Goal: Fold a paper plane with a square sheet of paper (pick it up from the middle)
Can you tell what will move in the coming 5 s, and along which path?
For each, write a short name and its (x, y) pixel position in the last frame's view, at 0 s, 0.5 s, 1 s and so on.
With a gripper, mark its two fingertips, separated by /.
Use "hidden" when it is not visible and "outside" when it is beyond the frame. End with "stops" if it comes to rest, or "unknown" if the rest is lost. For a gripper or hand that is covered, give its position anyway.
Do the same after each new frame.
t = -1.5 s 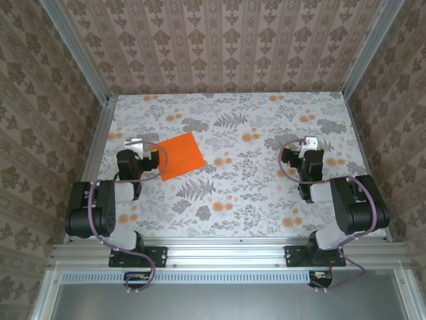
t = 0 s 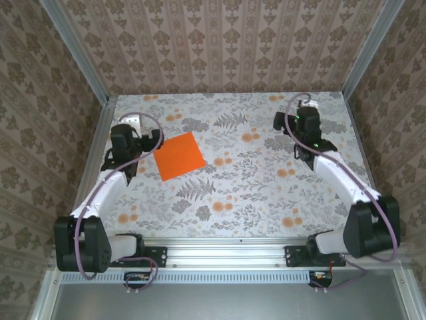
orange paper sheet: (178, 156) (179, 156) (180, 156) (180, 157) (214, 165) (220, 167) (220, 167) (220, 167) (219, 169) (218, 171) (213, 168)
robot's left gripper: (133, 133)/(157, 131) (123, 144)/(145, 135) (120, 150)/(141, 140) (124, 153)/(144, 143) (126, 155)/(146, 144) (129, 157)/(148, 145) (131, 160)/(149, 148) (132, 160)/(150, 148) (132, 161)/(150, 149) (136, 164)/(153, 151) (158, 169)/(172, 157)
robot's right gripper: (281, 116)/(305, 122) (204, 150)/(226, 145) (194, 161)/(214, 152) (202, 166)/(221, 157) (234, 180)/(254, 170) (213, 158)/(236, 154) (211, 166)/(233, 165) (211, 168)/(232, 167) (213, 168)/(233, 168) (218, 168)/(228, 168) (207, 159)/(211, 161)

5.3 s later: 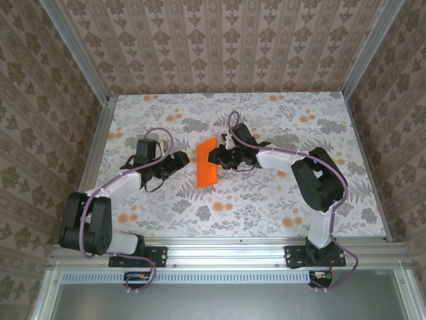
orange paper sheet: (208, 164) (210, 168) (212, 172) (214, 172) (216, 172) (218, 171) stops
robot's left gripper: (176, 169)/(188, 161) (198, 167)/(204, 164) (209, 169)/(209, 169) (211, 168)/(211, 168) (213, 166)/(214, 166) (209, 163)/(213, 161) stops
robot's right gripper: (208, 161)/(212, 164) (214, 171)/(220, 173) (213, 170)/(222, 174) (219, 171)/(230, 173) (222, 173)/(230, 173) (225, 173)/(234, 174) (227, 176)/(236, 176) stops

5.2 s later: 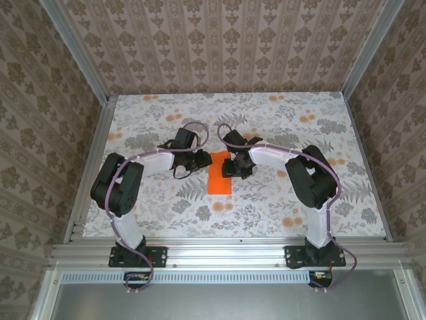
robot's right gripper: (227, 176)/(237, 176) (227, 176)/(237, 176) (227, 176)/(237, 176) (227, 176)/(237, 176) (225, 175)/(237, 175) (220, 164)/(225, 164) (227, 174)/(228, 175) (225, 177)/(227, 178) (224, 183)/(227, 184) (224, 189)/(227, 190) (226, 190)/(228, 191)

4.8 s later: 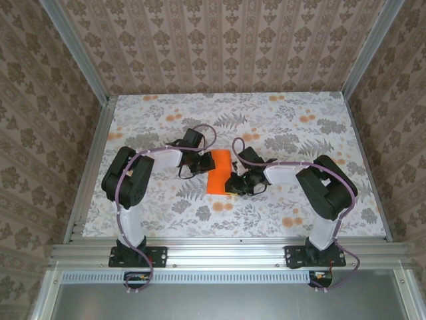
robot's left gripper: (212, 169)/(213, 169) (212, 169)/(213, 169) (212, 169)/(213, 169) (212, 169)/(213, 169) (212, 169)/(213, 169) (212, 169)/(213, 169) (213, 169)/(213, 169) (212, 169)/(213, 169) (215, 167)/(217, 167) (224, 159)/(226, 158) (224, 161)/(225, 160)
robot's right gripper: (225, 193)/(228, 193) (220, 167)/(222, 168) (226, 167)/(227, 167) (226, 159)/(228, 160) (226, 156)/(228, 157) (227, 153)/(229, 154) (228, 151)/(230, 152) (227, 174)/(228, 174) (227, 177)/(227, 177) (225, 179)/(225, 179) (224, 179)/(225, 179)

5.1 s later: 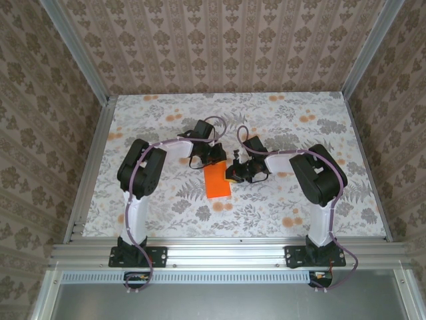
robot's left gripper: (224, 161)/(225, 160) (224, 161)/(224, 161) (223, 161)/(224, 161) (221, 152)/(226, 150) (179, 157)/(189, 151) (165, 172)/(181, 161) (178, 184)/(195, 173) (182, 187)/(198, 176) (185, 188)/(201, 177) (198, 191)/(211, 180) (204, 191)/(215, 181)
robot's right gripper: (224, 179)/(225, 179) (224, 178)/(225, 178) (229, 196)/(229, 196) (225, 172)/(231, 174) (217, 166)/(228, 166) (213, 167)/(223, 165) (215, 172)/(225, 176) (211, 159)/(221, 161) (218, 163)/(228, 164) (220, 160)/(229, 164) (220, 160)/(229, 164)

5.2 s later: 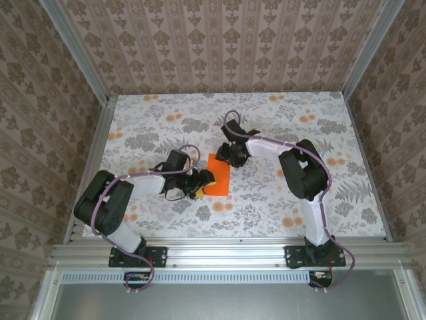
robot's left gripper: (206, 192)/(215, 183) (206, 188)/(209, 186) (203, 187)/(203, 187) (203, 182)/(203, 182) (214, 182)/(214, 182) (218, 177)/(219, 177) (217, 178)/(217, 178) (217, 176)/(223, 174) (219, 170)/(225, 167) stops
robot's right gripper: (220, 160)/(229, 164) (220, 160)/(229, 164) (218, 162)/(228, 166) (215, 168)/(222, 170) (224, 173)/(231, 175) (228, 170)/(235, 172) (229, 170)/(231, 171) (228, 170)/(230, 171) (227, 170)/(229, 171) (227, 170)/(229, 171) (228, 165)/(231, 167)

